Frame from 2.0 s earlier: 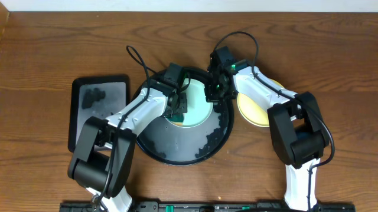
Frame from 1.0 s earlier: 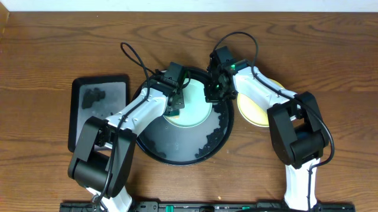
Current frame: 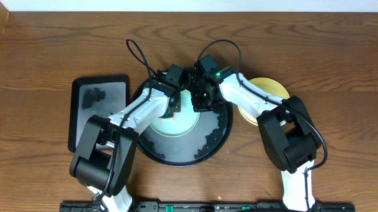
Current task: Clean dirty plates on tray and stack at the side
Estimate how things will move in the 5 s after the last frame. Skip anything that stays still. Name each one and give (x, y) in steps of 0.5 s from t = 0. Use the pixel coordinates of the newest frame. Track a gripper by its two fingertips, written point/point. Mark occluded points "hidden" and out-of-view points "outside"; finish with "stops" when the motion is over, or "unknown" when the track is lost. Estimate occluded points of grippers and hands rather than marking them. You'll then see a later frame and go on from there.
mint green plate: (174, 111) (175, 113) (174, 113) (174, 114) (173, 113) (174, 112) (184, 108) (194, 101) (203, 84) (209, 77) (209, 77)
green and yellow sponge: (169, 108) (177, 112) (171, 112) (175, 115) (171, 114) (153, 108) (143, 107) (135, 105) stops
robot's left gripper: (162, 104)/(163, 104) (182, 115)/(183, 115) (156, 106)/(157, 106) (175, 116)/(177, 117) (177, 104)/(178, 104) (149, 106)/(150, 106) (136, 100)/(137, 100) (131, 100)/(132, 100) stops
robot's right gripper: (198, 109)/(198, 109) (199, 110)/(199, 110) (197, 109)/(197, 109) (198, 110)/(198, 110) (198, 109)/(198, 109) (197, 109)/(197, 109) (203, 107)/(203, 107) (218, 93)/(218, 93) (222, 83)/(222, 83) (227, 78)/(227, 78) (227, 78)/(227, 78)

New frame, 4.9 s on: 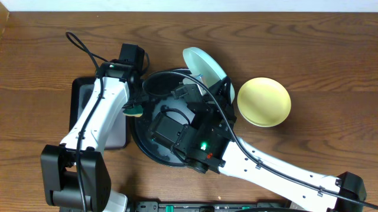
mint green plate: (209, 76) (212, 80) (211, 91) (240, 95) (268, 96) (264, 101) stops
green and yellow sponge: (133, 105) (133, 105) (133, 105) (133, 105) (126, 105) (110, 109) (102, 118) stops
robot's left gripper: (129, 100)/(131, 99) (129, 100)/(131, 99) (129, 100)/(131, 99) (129, 100)/(131, 99) (129, 100)/(131, 100) (101, 99)/(102, 99) (97, 118)/(102, 116) (93, 115)/(111, 107) (81, 100)/(104, 91) stops
robot's right gripper: (227, 78)/(227, 78) (227, 79)/(227, 79) (233, 90)/(233, 90) (272, 84)/(272, 84) (295, 103)/(299, 105) (279, 81)/(295, 87) (274, 78)/(291, 83) (277, 77)/(294, 82) (292, 79)/(327, 82) (303, 91)/(344, 92) (287, 111)/(325, 107)

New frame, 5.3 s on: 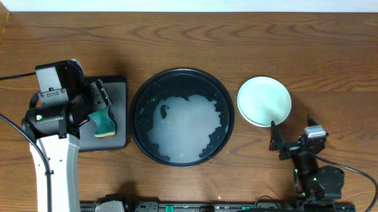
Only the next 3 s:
robot's left gripper: (81, 100)/(104, 91) (81, 100)/(104, 91) (81, 100)/(104, 91) (77, 88)/(103, 80) (92, 108)/(118, 106) (100, 123)/(124, 121) (99, 123)/(123, 120)

